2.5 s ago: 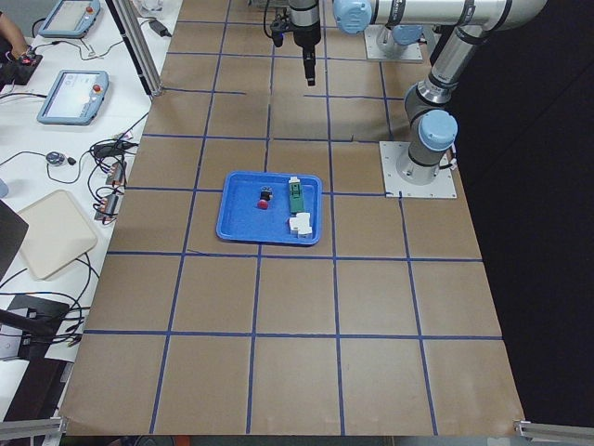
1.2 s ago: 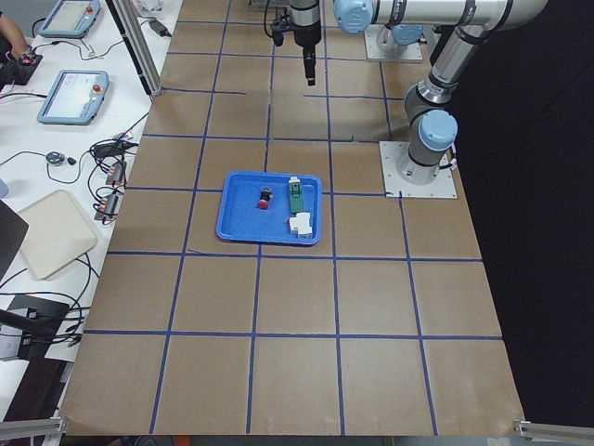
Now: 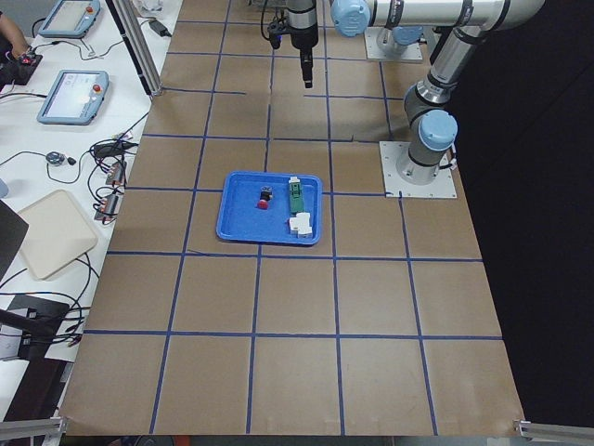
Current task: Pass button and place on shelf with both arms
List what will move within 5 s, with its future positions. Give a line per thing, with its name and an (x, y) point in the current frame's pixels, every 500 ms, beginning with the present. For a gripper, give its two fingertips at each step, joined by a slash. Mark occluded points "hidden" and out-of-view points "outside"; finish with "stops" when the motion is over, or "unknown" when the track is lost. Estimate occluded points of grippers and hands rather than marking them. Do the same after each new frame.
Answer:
robot's left gripper: (310, 88)/(309, 70) (295, 112)/(287, 94) (292, 151)/(273, 134) (286, 182)/(261, 169) (279, 195)/(253, 187) (277, 199)/(252, 195) (277, 201)/(251, 197) (277, 203)/(252, 200) (278, 204)/(255, 201) (273, 203)/(262, 202) (272, 201)/(261, 200)
robot's right gripper: outside outside outside outside outside outside outside (294, 9)/(273, 4) (296, 11)/(273, 7) stops

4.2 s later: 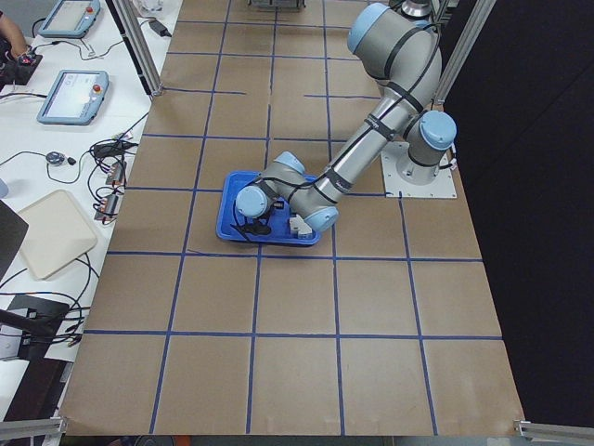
robot's left gripper: (275, 204)/(258, 202) (273, 203)/(262, 202) (270, 198)/(258, 197) (261, 166)/(249, 166) (262, 113)/(250, 113) (274, 61)/(262, 62) (289, 34)/(278, 35) (293, 24)/(283, 26) (293, 23)/(282, 24) stops

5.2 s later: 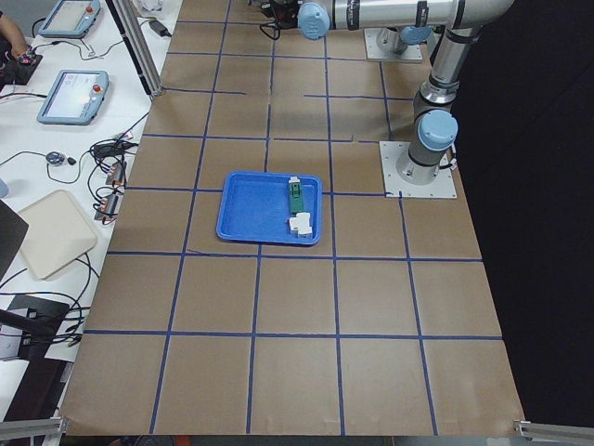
robot's left gripper: (288, 21)/(277, 22) (288, 20)/(278, 21) (289, 19)/(278, 20) (289, 18)/(277, 19) (293, 13)/(269, 17) (281, 39)/(255, 35) (285, 82)/(262, 69) (294, 84)/(283, 66) (309, 82)/(305, 64) (312, 86)/(310, 68) (315, 90)/(313, 72)
robot's right gripper: (296, 15)/(272, 12) (291, 16)/(273, 14) (288, 17)/(276, 15) (287, 17)/(276, 15) (287, 17)/(276, 15) (284, 8)/(273, 6) outside outside outside outside outside

